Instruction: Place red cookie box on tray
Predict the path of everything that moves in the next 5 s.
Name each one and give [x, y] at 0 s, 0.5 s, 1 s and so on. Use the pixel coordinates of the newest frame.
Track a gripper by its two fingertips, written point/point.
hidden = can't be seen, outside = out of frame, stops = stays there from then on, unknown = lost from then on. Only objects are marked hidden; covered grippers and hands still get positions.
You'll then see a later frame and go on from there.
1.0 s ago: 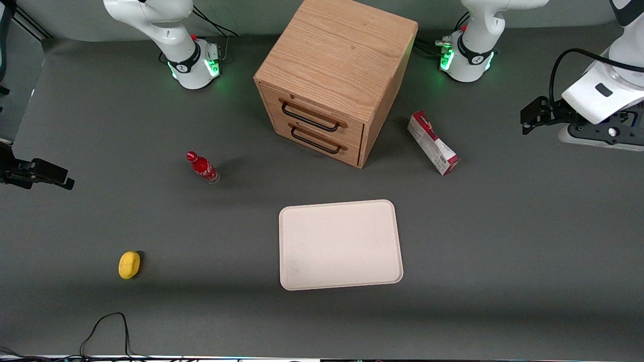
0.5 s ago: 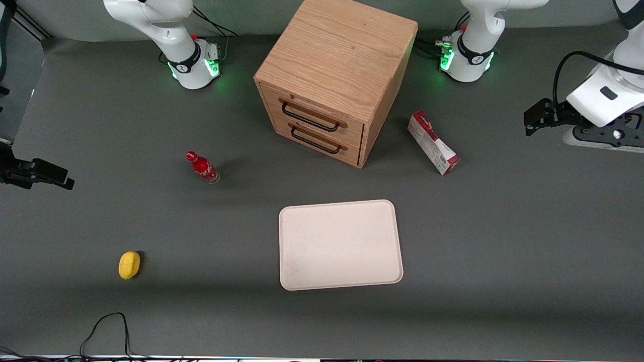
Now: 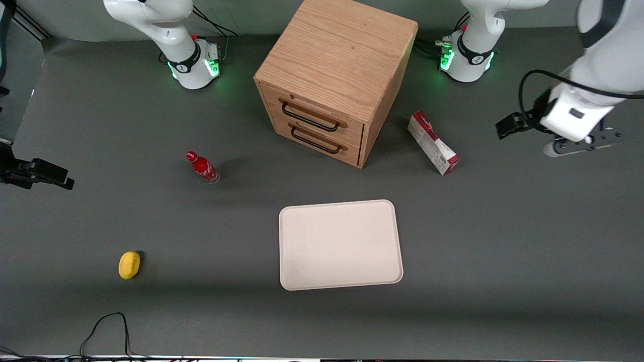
red cookie box: [434, 143] [434, 143] [434, 143] [434, 143] [433, 143] [432, 144] [430, 142] [435, 160] [433, 183] [392, 209] [388, 227]
gripper: [502, 136]/[540, 128] [460, 134]/[485, 115] [446, 137]/[464, 116] [429, 146]/[445, 126] [423, 150]/[438, 132] [424, 146]/[429, 140] [425, 140]/[426, 140] [434, 155]/[435, 155] [431, 183]/[432, 183] [386, 207]/[387, 207] [388, 226]/[389, 226]

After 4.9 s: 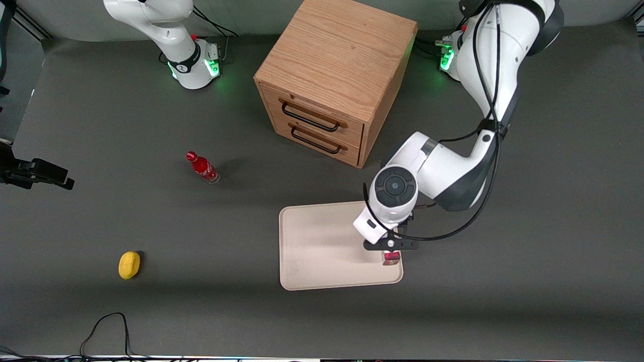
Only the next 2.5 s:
red cookie box: [387, 224] [389, 239] [386, 243] stops
gripper: [386, 222]/[388, 221] [389, 239]/[390, 239] [385, 241]/[387, 241] [372, 244]/[397, 243] [413, 214]/[449, 209] [489, 151]/[531, 151]

